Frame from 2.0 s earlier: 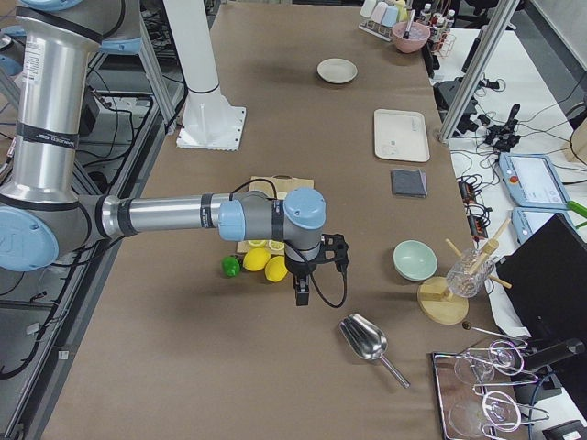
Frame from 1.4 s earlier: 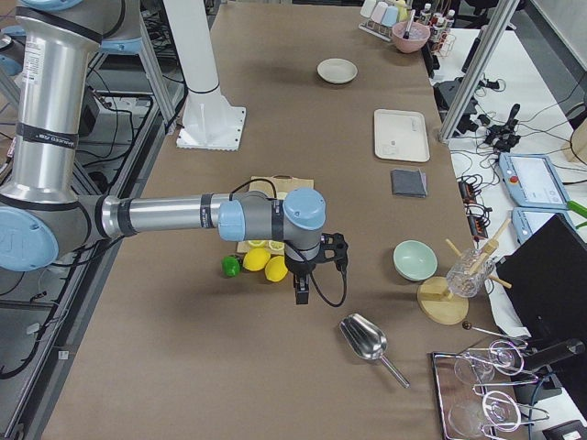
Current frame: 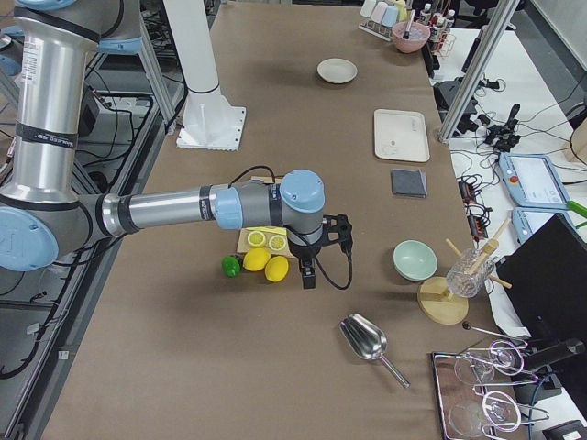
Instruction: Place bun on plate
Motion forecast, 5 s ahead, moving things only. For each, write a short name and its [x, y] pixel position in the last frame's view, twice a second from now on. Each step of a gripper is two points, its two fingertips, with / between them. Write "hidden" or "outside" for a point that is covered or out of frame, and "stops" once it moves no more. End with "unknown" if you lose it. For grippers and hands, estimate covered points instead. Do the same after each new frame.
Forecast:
round cream plate: [337, 71] [337, 71] [337, 71] [337, 71] [337, 71] [337, 71] [337, 71] [338, 71] [340, 71] [336, 85] [331, 99]
robot's left gripper: outside outside outside outside/[342, 6] [345, 31]/[343, 37] [340, 51]/[339, 56] [336, 57]/[335, 61] [335, 60]/[335, 61] [338, 59]/[338, 60] [339, 66]/[339, 66] [331, 87]/[331, 87]
robot's right gripper: [304, 254]/[308, 284] [317, 243]/[323, 274] [320, 254]/[327, 285] [328, 229]/[329, 258] [327, 212]/[325, 237] [326, 204]/[324, 229] stops

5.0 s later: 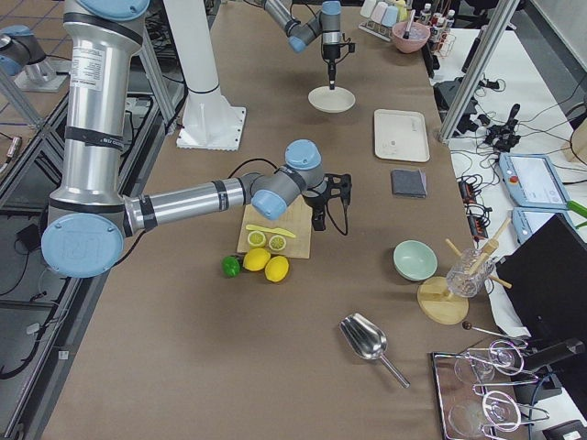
round cream plate: [331, 99] [321, 112] [311, 125] [311, 126] stops
robot's left gripper: [331, 87]/[331, 87] [318, 106]/[318, 106] [313, 111]/[313, 111] [316, 109]/[315, 112] [332, 79]/[331, 85] [354, 28]/[351, 37] outside outside stops
robot's right gripper: [325, 203]/[323, 228] [325, 203]/[323, 227] [325, 203]/[323, 227] [324, 203]/[322, 227] [319, 192]/[316, 216] [308, 189]/[303, 210] [299, 189]/[294, 209] [294, 188]/[290, 208] [284, 188]/[281, 207] [282, 193]/[280, 208] [283, 194]/[282, 200]

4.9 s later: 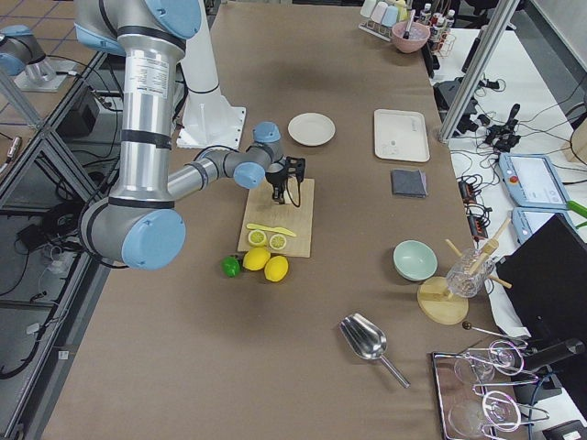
small pale bun: [282, 197] [287, 178] [296, 157] [305, 137] [315, 116] [315, 122] [315, 127] stops
robot's right gripper: [283, 195]/[282, 204] [287, 182]/[287, 185] [300, 151]/[300, 152] [311, 125]/[311, 126] [315, 116]/[313, 122] [317, 110]/[313, 123] [328, 107]/[324, 120] [346, 112]/[343, 127] [365, 131]/[364, 149] [366, 173]/[367, 195] [335, 238]/[337, 265]

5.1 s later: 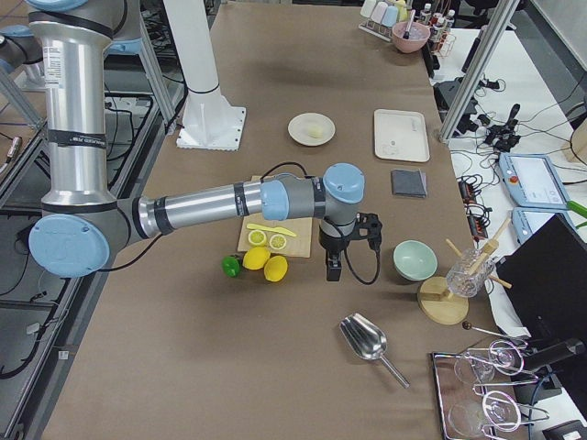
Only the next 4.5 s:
robot's right gripper: [328, 250]/[330, 279] [318, 268]/[323, 299] [317, 270]/[320, 302] [318, 270]/[322, 302] [317, 273]/[321, 305] [316, 273]/[321, 305] [318, 272]/[323, 303] [317, 272]/[323, 303] [309, 279]/[311, 311] [306, 278]/[308, 311]

